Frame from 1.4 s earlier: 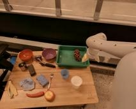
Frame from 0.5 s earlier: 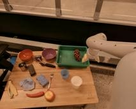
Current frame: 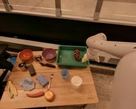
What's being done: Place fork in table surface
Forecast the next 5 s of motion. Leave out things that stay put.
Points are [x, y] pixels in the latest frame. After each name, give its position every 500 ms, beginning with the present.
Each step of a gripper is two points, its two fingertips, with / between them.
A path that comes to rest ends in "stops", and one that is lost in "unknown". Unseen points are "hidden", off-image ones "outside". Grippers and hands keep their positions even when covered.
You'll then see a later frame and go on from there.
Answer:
robot's right gripper: [84, 61]/[99, 61] [84, 61]/[99, 61] [80, 62]/[93, 60] [65, 66]/[78, 61] [60, 67]/[72, 61] [58, 68]/[71, 61] [49, 73]/[61, 64] [44, 76]/[56, 67] [44, 76]/[56, 68] [43, 77]/[55, 69] [45, 75]/[56, 68]

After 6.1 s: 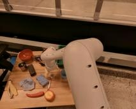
metal fork: [50, 82] [50, 82] [50, 81] [51, 81] [52, 79] [50, 76] [49, 75] [49, 75] [50, 78] [51, 81] [51, 82]
robot's right gripper: [47, 76]/[59, 69] [48, 77]/[58, 70] [51, 75]/[55, 72] [53, 74]/[54, 73] [52, 71]/[53, 70] [51, 67]/[52, 67] [49, 67]/[50, 66] [49, 67]/[50, 67] [49, 70]/[50, 70] [49, 73]/[55, 70] [47, 75]/[57, 69]

